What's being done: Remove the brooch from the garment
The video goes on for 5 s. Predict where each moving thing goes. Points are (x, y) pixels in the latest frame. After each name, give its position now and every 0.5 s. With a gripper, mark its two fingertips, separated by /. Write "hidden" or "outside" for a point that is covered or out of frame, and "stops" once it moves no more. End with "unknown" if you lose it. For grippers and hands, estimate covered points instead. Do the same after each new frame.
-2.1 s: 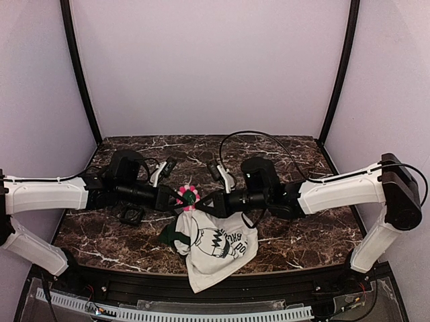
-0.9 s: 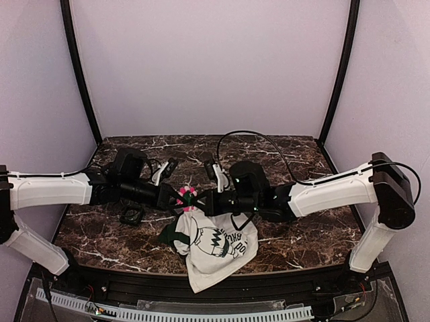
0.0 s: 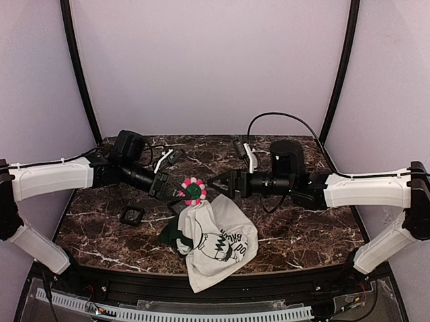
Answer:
pink flower brooch with green centre: (193, 191) (195, 195) (195, 194) (195, 193) (193, 193) (191, 197) (190, 202) stops
left gripper: (190, 195)/(189, 198) (192, 199)/(190, 201) (192, 198)/(191, 201) (192, 197)/(191, 200) (191, 197)/(190, 199) (190, 201)/(189, 203) (190, 206)/(189, 209) stops
right gripper: (207, 181)/(208, 184) (203, 194)/(203, 197) (201, 200)/(202, 203) (201, 204)/(202, 207) (198, 204)/(199, 206) (196, 204)/(197, 207) (193, 204)/(195, 206) (191, 201)/(192, 203) stops

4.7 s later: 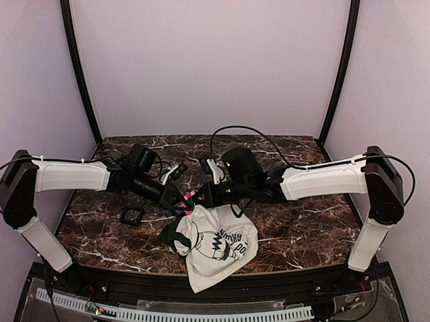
pink flower brooch with green centre: (189, 203) (189, 203) (189, 202) (188, 203) (189, 198) (190, 194) (191, 200) (189, 203) (184, 210) (181, 218) (180, 222)
left gripper: (191, 207)/(190, 210) (194, 205)/(193, 208) (194, 205)/(193, 207) (193, 206)/(192, 209) (193, 203)/(191, 205) (192, 200)/(190, 202) (192, 206)/(190, 208) (189, 210)/(188, 213) (186, 217)/(185, 220) (183, 225)/(182, 228) (183, 229)/(181, 231)
right gripper: (191, 198)/(193, 201) (191, 197)/(193, 200) (191, 197)/(192, 200) (191, 197)/(192, 200) (192, 197)/(193, 200) (195, 197)/(196, 201) (193, 203)/(193, 206) (189, 206)/(190, 209) (185, 213)/(186, 215) (183, 220)/(184, 223) (181, 223)/(182, 225)

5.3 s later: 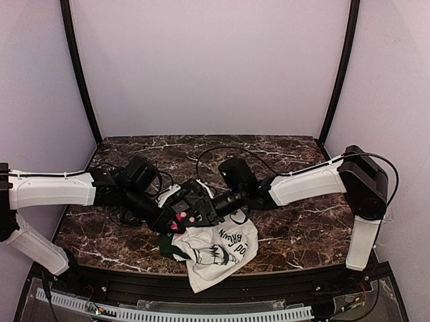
pink flower brooch with green centre: (181, 222) (192, 207) (193, 201) (193, 201) (193, 201) (195, 194) stops
left gripper: (185, 229)/(183, 232) (194, 214)/(193, 217) (194, 208)/(193, 211) (194, 208)/(193, 211) (195, 207)/(193, 210) (194, 206)/(193, 209) (195, 203)/(193, 206) (195, 202)/(193, 205) stops
right gripper: (181, 222)/(182, 225) (188, 206)/(190, 209) (195, 204)/(196, 207) (196, 209)/(196, 213) (197, 209)/(197, 213) (197, 203)/(198, 207) (195, 204)/(195, 207) (194, 205)/(194, 208) (193, 207)/(194, 209) (196, 197)/(197, 201) (196, 195)/(197, 198)

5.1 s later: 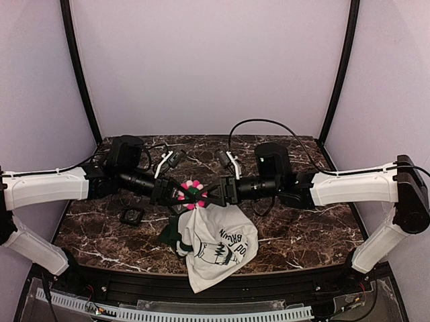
pink flower brooch with green centre: (192, 194) (192, 194) (191, 195) (191, 196) (188, 187) (181, 178) (182, 181) (182, 183) (182, 185) stops
left gripper: (195, 199)/(193, 201) (195, 199)/(193, 201) (195, 200)/(193, 203) (195, 200)/(194, 202) (191, 191)/(190, 194) (186, 182)/(185, 185) (186, 185)/(185, 188) (186, 187)/(185, 191) (186, 189)/(185, 192) stops
right gripper: (196, 195)/(197, 198) (198, 193)/(198, 197) (196, 193)/(196, 196) (195, 192)/(196, 196) (196, 196)/(196, 199) (196, 199)/(197, 203) (193, 192)/(193, 195) (189, 185)/(190, 188) (185, 179)/(185, 183) (185, 181)/(185, 185) (184, 183)/(185, 186)

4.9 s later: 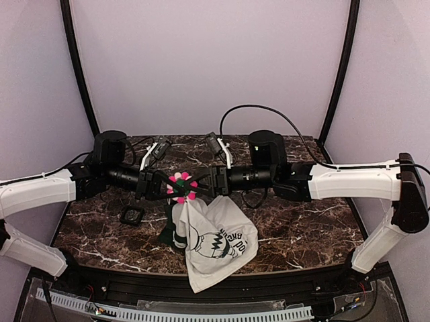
right gripper: (185, 183)/(185, 187) (181, 181)/(182, 184) (188, 183)/(189, 187) (186, 182)/(187, 185) (186, 183)/(187, 186) (184, 185)/(184, 188) (181, 186)/(182, 189) (192, 191)/(192, 194) (191, 191)/(192, 194) (193, 188)/(193, 191) (193, 187)/(193, 191)

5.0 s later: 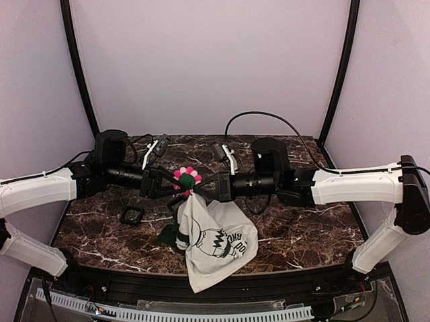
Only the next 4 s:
right gripper: (193, 187)/(193, 191) (192, 187)/(193, 191) (190, 187)/(191, 190) (189, 188)/(189, 192) (187, 190)/(188, 193) (186, 192)/(187, 195) (185, 195)/(185, 198) (187, 194)/(187, 196) (205, 177)/(206, 180)

